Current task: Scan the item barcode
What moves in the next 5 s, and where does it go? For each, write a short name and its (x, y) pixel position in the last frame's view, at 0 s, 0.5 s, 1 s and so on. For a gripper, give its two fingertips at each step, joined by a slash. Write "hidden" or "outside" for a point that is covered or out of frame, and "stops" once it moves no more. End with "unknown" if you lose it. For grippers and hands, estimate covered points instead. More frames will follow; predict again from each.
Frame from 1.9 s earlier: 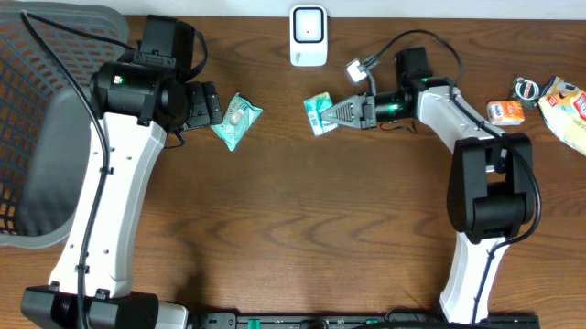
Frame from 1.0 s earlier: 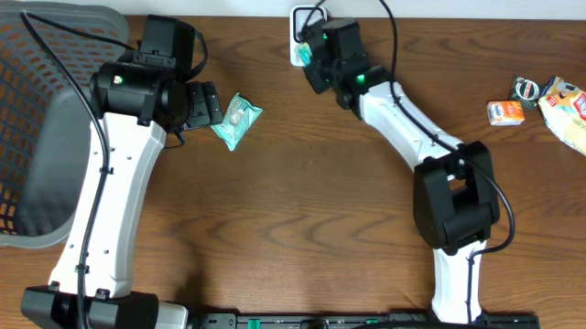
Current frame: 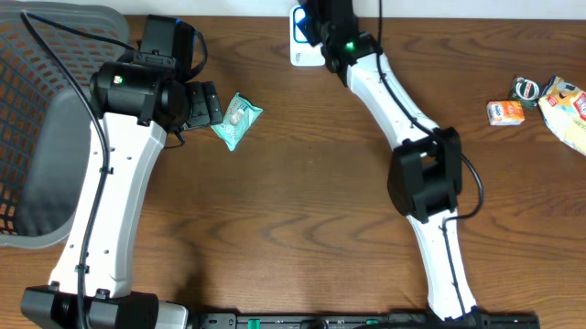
small teal tissue pack: hidden hidden hidden (374, 7) (468, 51) (498, 78) hidden (498, 78) stops
robot's right gripper: (312, 4)/(312, 4) (318, 12)/(318, 12) (322, 15)/(322, 15) (388, 16)/(388, 16) (494, 63)/(501, 63) (468, 68)/(509, 74) (359, 67)/(386, 75) (269, 79)/(301, 84) (225, 96)/(262, 105) (221, 96)/(258, 109) (222, 102)/(255, 114)

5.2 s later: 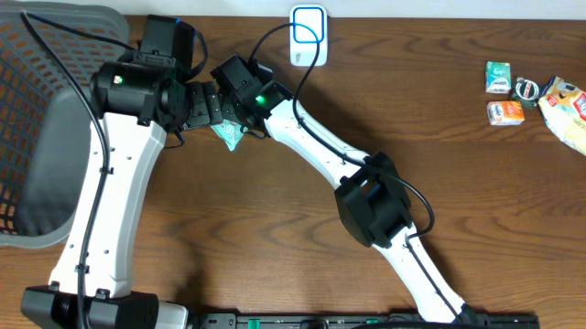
mint green wipes pouch: (236, 121) (236, 122) (258, 125) (294, 125) (304, 123) (310, 122) (308, 120) (306, 118) (302, 115) (297, 111) (289, 129)
robot's right gripper: (222, 105)/(254, 116) (225, 115)/(256, 125) (243, 126)/(263, 131) (301, 113)/(322, 115) (291, 114)/(317, 113) (292, 114)/(319, 115) (296, 120)/(316, 121) (301, 120)/(311, 121) (307, 123)/(307, 123) (289, 108)/(289, 108) (288, 126)/(288, 126)

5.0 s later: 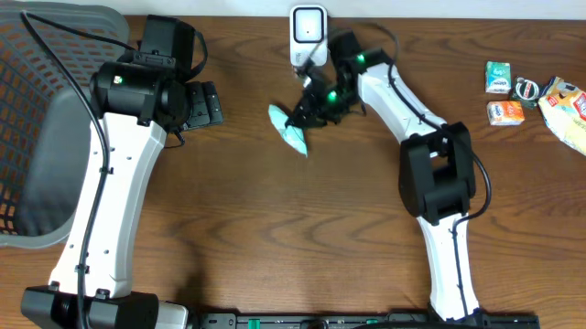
mint green wipes pouch: (289, 129) (330, 133) (348, 126) (346, 125) (345, 124) (346, 124) (352, 131) (350, 133) (322, 121) (323, 127) (339, 131)
robot's right gripper: (288, 126)/(288, 126) (328, 129)/(329, 129) (341, 123)/(347, 125) (327, 109)/(357, 108) (320, 122)/(351, 118) (332, 128)/(359, 124) (346, 124)/(364, 123) (354, 129)/(354, 129) (309, 111)/(309, 111) (317, 125)/(317, 125) (342, 120)/(355, 128)

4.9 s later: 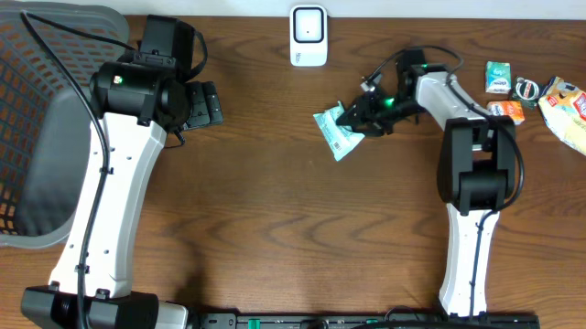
mint green wipes pouch: (339, 131) (340, 131) (340, 132) (339, 132) (328, 133) (324, 93) (307, 96) stops
robot's right gripper: (338, 122)/(348, 129) (335, 114)/(359, 120) (327, 127)/(350, 126) (331, 130)/(340, 131) (323, 131)/(325, 131) (322, 91)/(324, 91) (305, 95)/(306, 95) stops

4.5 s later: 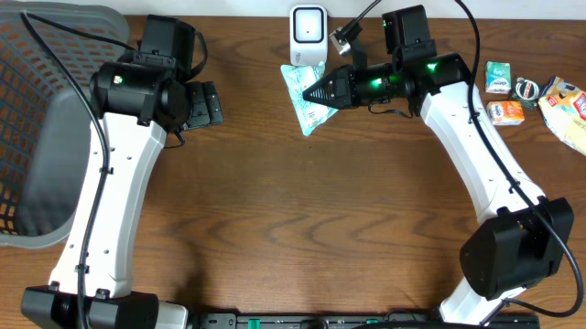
mint green wipes pouch: (309, 97) (310, 96) (311, 96) (315, 97) (333, 107) (352, 118) (375, 125) (386, 130) (389, 133) stops
robot's right gripper: (305, 95)/(306, 95) (305, 95)/(307, 95) (306, 95)/(307, 95) (310, 94)/(312, 94) (316, 97)/(318, 97) (348, 112)/(350, 112) (382, 125)/(385, 125) (388, 131)/(396, 130) (372, 137)/(386, 135) (369, 132)/(393, 129) (389, 123)/(413, 128)

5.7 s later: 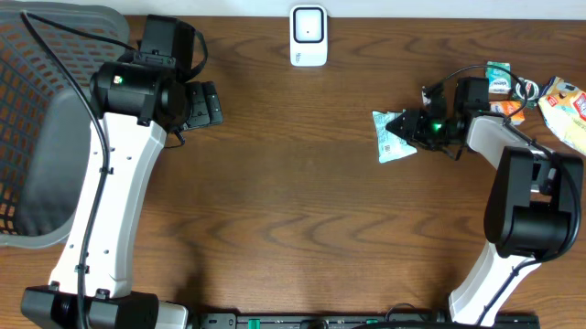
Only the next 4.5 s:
mint green wipes pouch: (394, 135) (392, 129) (391, 123) (378, 129) hidden (368, 143) (367, 141) (364, 138) (349, 77) (331, 31)
robot's right gripper: (388, 126)/(400, 132) (389, 125)/(389, 125) (391, 115)/(391, 115) (387, 130)/(388, 130) (331, 129)/(356, 122) (357, 122)/(389, 120) (350, 137)/(376, 136) (360, 138)/(366, 137) (342, 69)/(345, 69) (327, 17)/(331, 18)

